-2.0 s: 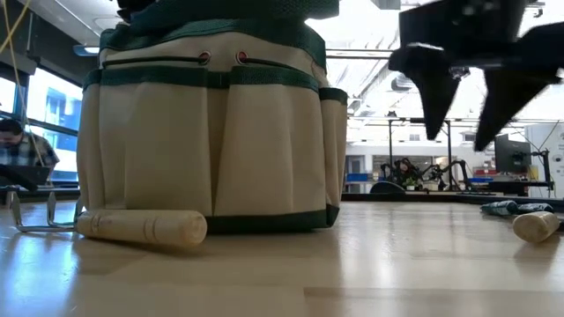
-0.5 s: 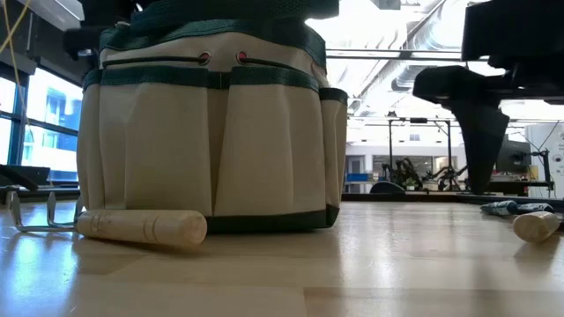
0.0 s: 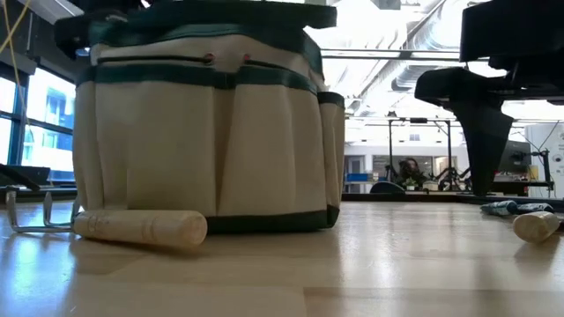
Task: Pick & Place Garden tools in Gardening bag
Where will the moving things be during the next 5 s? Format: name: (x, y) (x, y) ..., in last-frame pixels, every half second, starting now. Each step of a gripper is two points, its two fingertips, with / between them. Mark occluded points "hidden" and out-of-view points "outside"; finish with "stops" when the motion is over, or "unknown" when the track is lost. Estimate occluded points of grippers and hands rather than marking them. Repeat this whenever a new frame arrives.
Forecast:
beige canvas garden bag with green trim: (210, 121) (245, 113) (242, 114) (240, 114) (240, 114) (240, 114) (256, 113) (255, 113) (255, 113) (261, 113) (267, 112)
three-prong hand rake with wooden handle: (108, 224) (99, 226) stops
trowel with wooden handle: (548, 225) (548, 225) (548, 225) (552, 226) (557, 228) (529, 106) (432, 22) hidden hidden hidden hidden
robot's left gripper: (166, 139)/(155, 129) (178, 123)/(168, 97) (163, 129)/(152, 106) (160, 132)/(149, 110) (160, 132)/(149, 111) (171, 134)/(168, 113) (195, 116)/(196, 90) (195, 118)/(195, 93) (196, 119)/(197, 95) (198, 120)/(200, 96) (199, 119)/(203, 95)
robot's right gripper: outside/(481, 191) outside/(478, 191) outside/(495, 215) outside/(513, 236) (552, 249)/(534, 244) (469, 65)/(458, 68) outside outside outside outside outside

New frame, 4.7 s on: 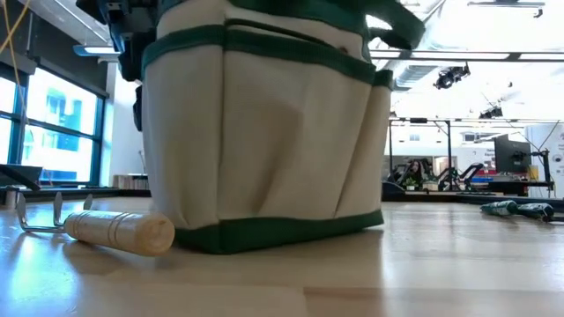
beige canvas garden bag with green trim: (264, 113) (269, 112) (271, 111) (270, 111) (274, 111) stops
trowel with wooden handle: hidden hidden hidden (379, 29) (388, 43) (397, 57) (398, 62) (398, 64) (399, 68) (402, 78) (406, 88)
robot's left gripper: (199, 120)/(202, 96) (198, 113)/(203, 87) (202, 107)/(206, 79) (201, 108)/(205, 80) (195, 106)/(198, 77) stops
robot's right gripper: outside outside outside outside (316, 3)/(317, 7) (319, 31)/(319, 34) (311, 36)/(309, 47) outside outside outside/(315, 3) (367, 3)/(352, 31)

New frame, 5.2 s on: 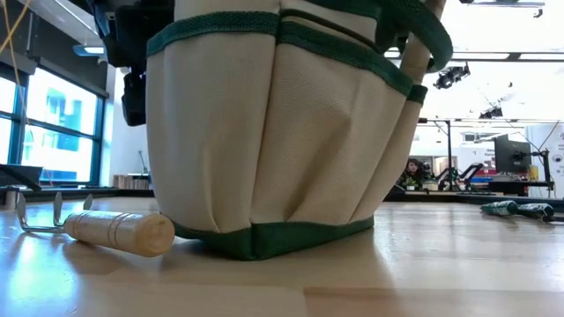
robot's left gripper: (193, 105)/(195, 75) (191, 105)/(194, 74) (179, 105)/(179, 73) (24, 137)/outside outside outside outside outside outside outside (158, 66)/(146, 66)
robot's right gripper: (369, 3)/(354, 31) outside outside outside outside outside outside outside/(439, 0) outside/(428, 16) stops

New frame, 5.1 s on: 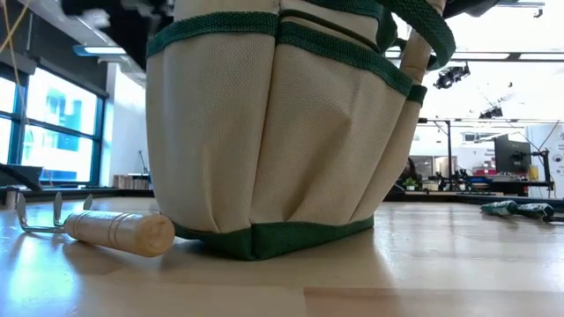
robot's left gripper: (181, 63)/(169, 68) (221, 134)/(216, 138) (244, 138)/(239, 140) (235, 172)/(229, 176) (228, 182)/(221, 185) (234, 180)/(228, 184) (242, 178)/(236, 182) (239, 187)/(233, 192) (232, 191)/(230, 192) (221, 187)/(220, 188) (198, 130)/(197, 131)
robot's right gripper: outside/(428, 17) outside/(434, 15) outside/(434, 16) outside/(423, 14) (416, 4)/(410, 24) (415, 4)/(409, 24) (413, 5)/(408, 24) (400, 16)/(396, 34) (395, 15)/(391, 35) (397, 6)/(392, 28) outside/(385, 2)

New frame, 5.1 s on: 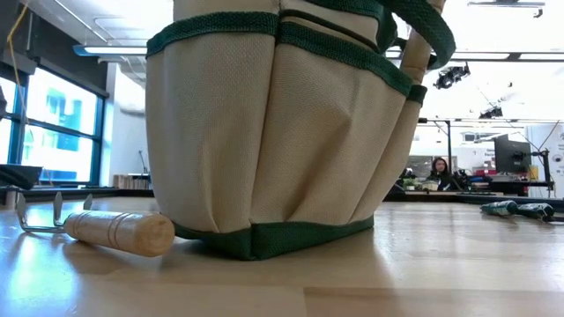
beige canvas garden bag with green trim: (275, 111) (275, 111) (275, 111) (275, 111) (275, 113) (276, 114) (264, 116) (249, 119) (235, 121) (232, 123) (241, 119)
trowel with wooden handle: (407, 92) (407, 92) (407, 92) (407, 92) (406, 92) (406, 92) (396, 90) (383, 88) (371, 87) (368, 88) (377, 89)
dark pruning shears: (163, 107) (145, 46) hidden hidden hidden (210, 7) (200, 6) (187, 5) (174, 5) (168, 7) (180, 5)
robot's left gripper: (194, 111)/(193, 112) outside outside outside outside outside outside outside outside outside outside

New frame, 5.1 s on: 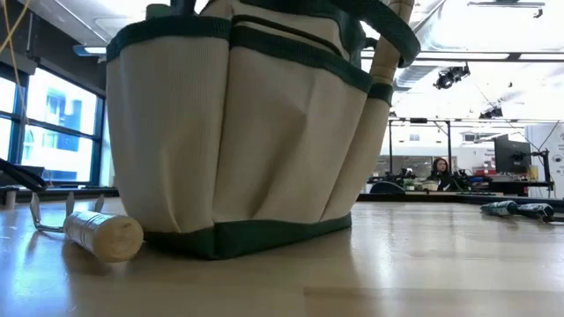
beige canvas garden bag with green trim: (243, 118) (243, 117) (242, 116) (242, 116) (242, 116) (242, 116) (242, 116) (246, 117) (258, 118) stops
dark pruning shears: (182, 4) hidden hidden hidden hidden hidden (108, 6) (131, 5) (160, 13) (165, 13) (161, 20)

